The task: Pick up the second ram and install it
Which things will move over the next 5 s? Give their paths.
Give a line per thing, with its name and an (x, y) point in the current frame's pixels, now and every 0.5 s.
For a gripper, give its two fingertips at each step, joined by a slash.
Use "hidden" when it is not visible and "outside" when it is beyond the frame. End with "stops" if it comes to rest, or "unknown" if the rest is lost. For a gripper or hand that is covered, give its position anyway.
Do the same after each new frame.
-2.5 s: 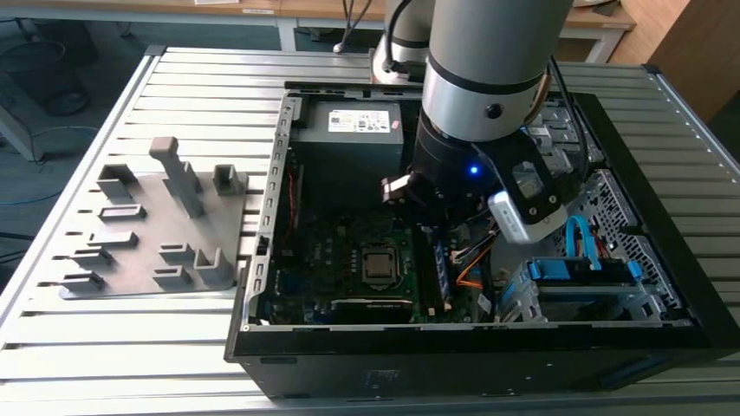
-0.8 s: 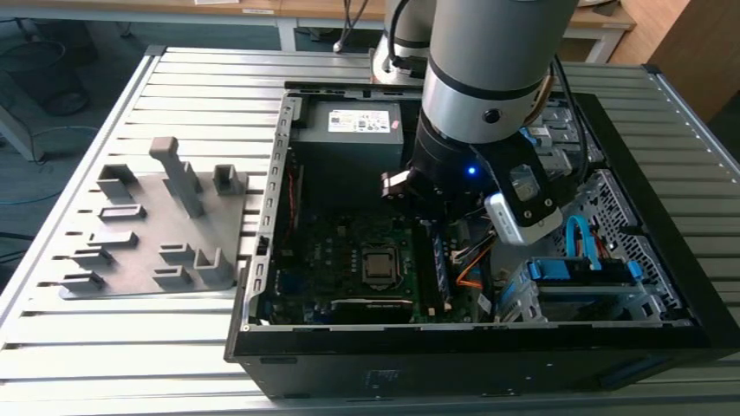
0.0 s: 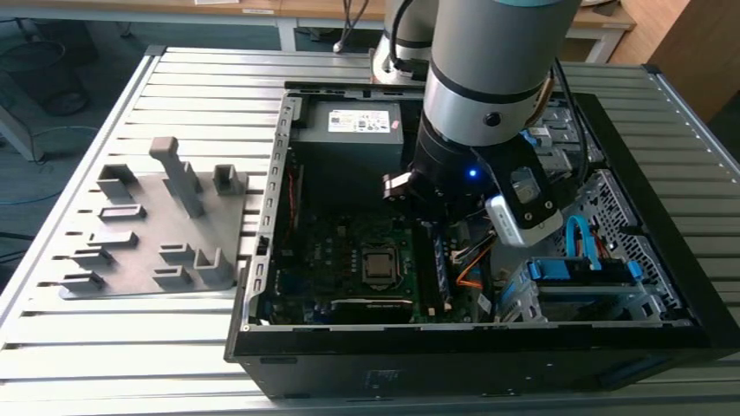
gripper: (438, 233)/(435, 233) (440, 235)/(436, 235) (442, 238)/(438, 238) (443, 239)/(439, 239) (444, 240)/(441, 240) (445, 242)/(442, 242) stops

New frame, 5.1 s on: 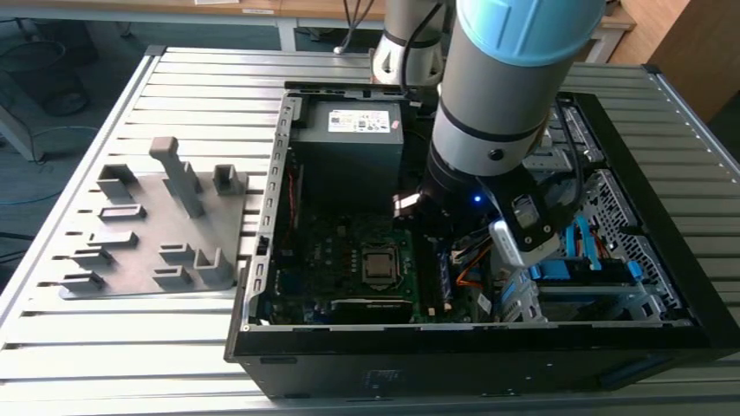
gripper: (444, 247)/(440, 247) (443, 249)/(440, 249) (443, 249)/(440, 249) (443, 248)/(440, 248) (442, 249)/(439, 249) (441, 248)/(438, 248) (438, 246)/(435, 246) (431, 247)/(428, 247) (429, 249)/(425, 249) stops

